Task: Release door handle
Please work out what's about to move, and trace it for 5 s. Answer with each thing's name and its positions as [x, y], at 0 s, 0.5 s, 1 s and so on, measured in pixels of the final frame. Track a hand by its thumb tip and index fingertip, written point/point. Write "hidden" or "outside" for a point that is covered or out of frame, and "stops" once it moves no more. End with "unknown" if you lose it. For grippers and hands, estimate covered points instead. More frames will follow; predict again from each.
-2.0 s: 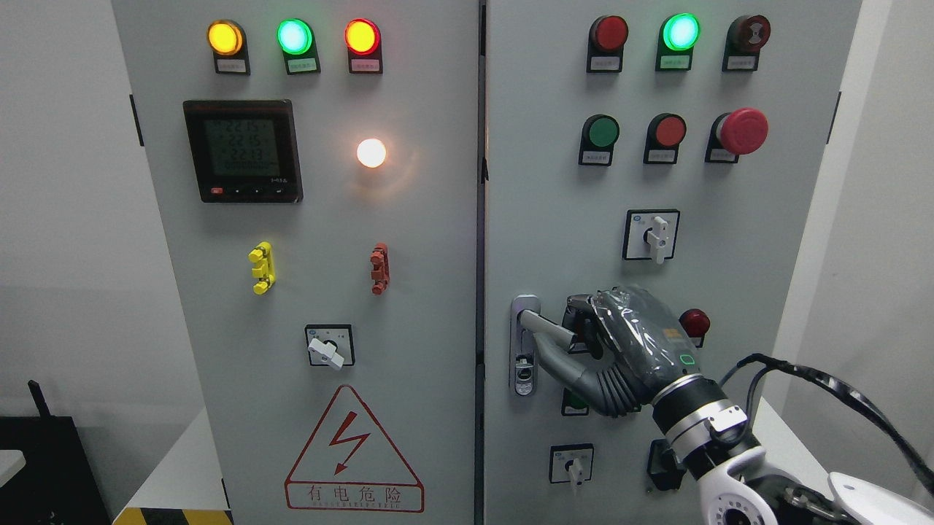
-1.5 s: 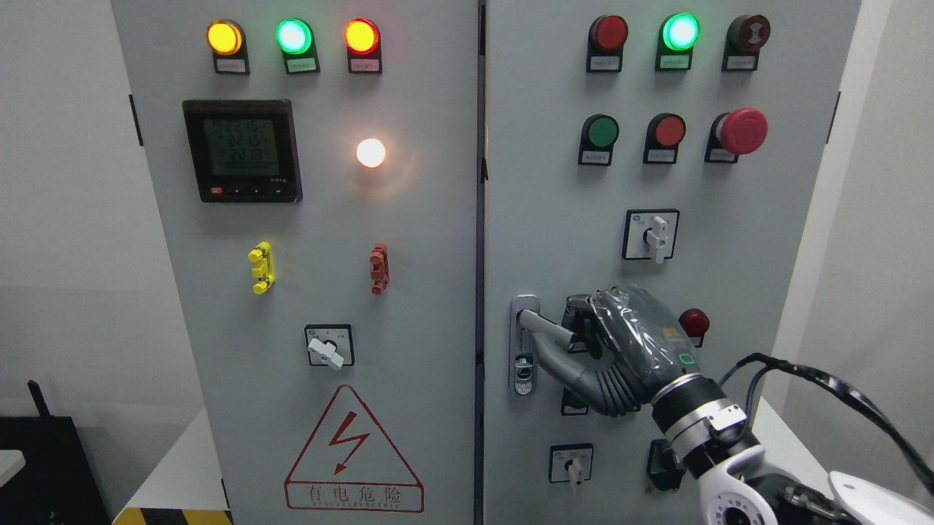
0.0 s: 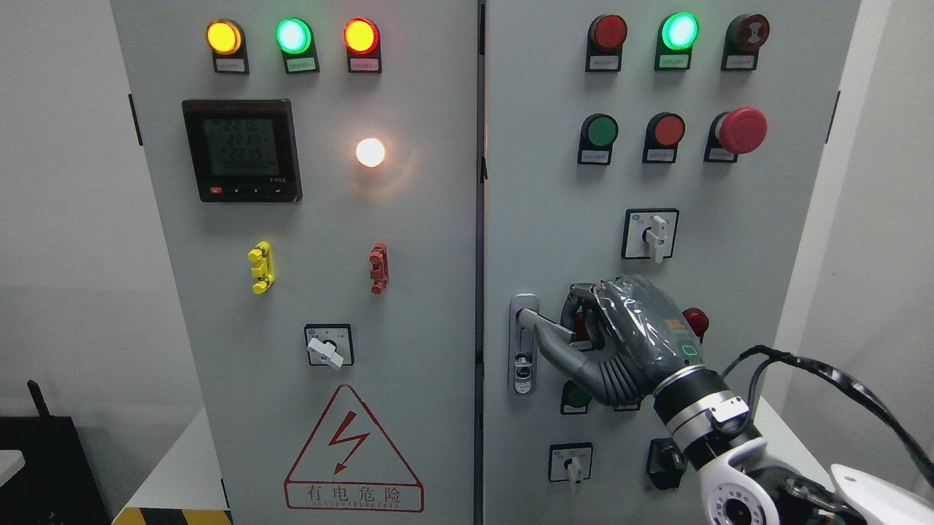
grey robot hand: [539, 327]/[565, 324] [539, 324]/[566, 323] [540, 322]/[566, 322] [540, 320]/[566, 320] [540, 319]/[566, 319] [541, 318]/[566, 319] [541, 317]/[565, 319] [539, 314]/[564, 317] [536, 311]/[561, 313] [533, 307]/[558, 309] [528, 305]/[552, 307]

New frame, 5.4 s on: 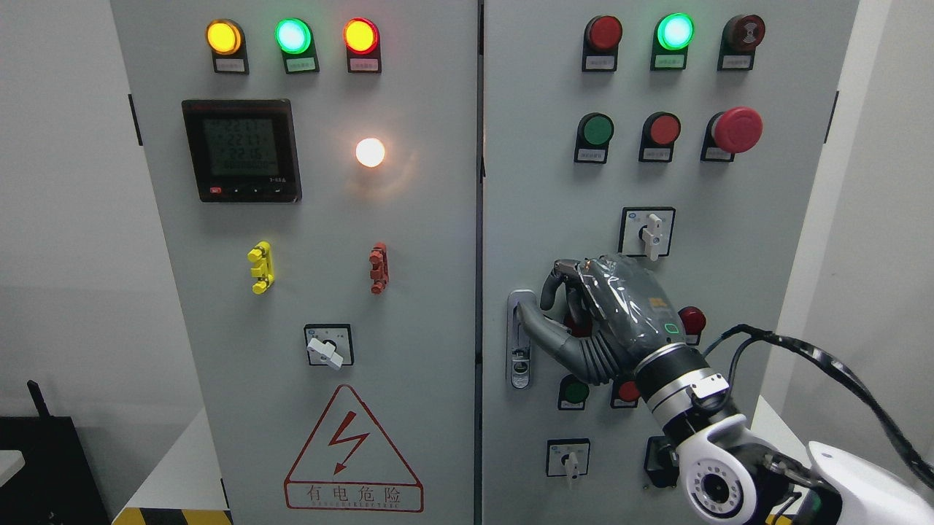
grey cabinet door with lever handle: [649, 262] [650, 262] [650, 262] [651, 263] [652, 263] [653, 265] [656, 266] [660, 267] [665, 269] [673, 272] [683, 275]
grey robot hand: [522, 303]/[544, 305] [518, 301]/[540, 302] [513, 298]/[536, 299] [508, 296]/[531, 295] [502, 293]/[525, 292] [495, 291]/[518, 288] [490, 288]/[513, 284] [489, 288]/[516, 284] [493, 291]/[526, 292] [504, 289]/[544, 295] [525, 293]/[564, 298]

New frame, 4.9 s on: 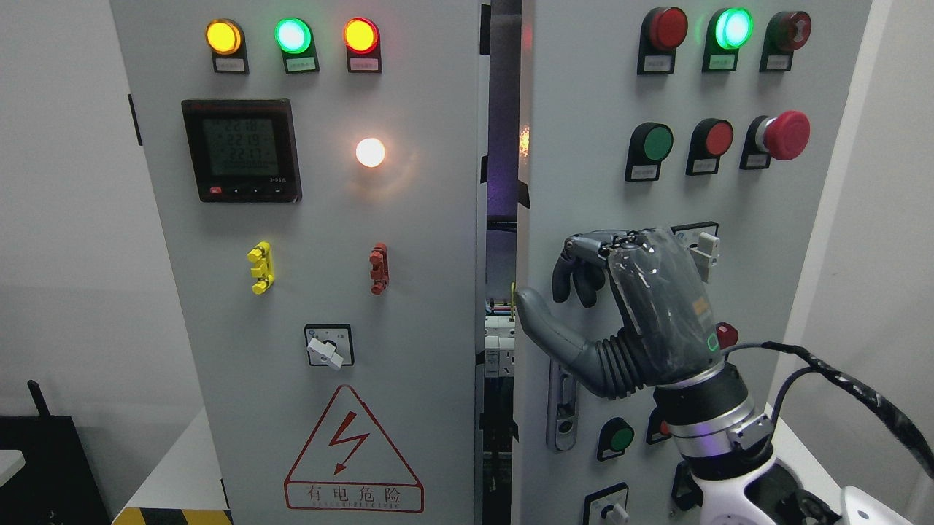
grey cabinet door with lever handle: [679, 274] [693, 278] [706, 280] [719, 283] stops
grey robot hand: [520, 292]/[560, 298] [577, 287]/[616, 293] [642, 279]/[681, 288] [707, 271]/[745, 283] [796, 272]/[830, 293] [879, 343]/[897, 363] outside outside outside outside outside

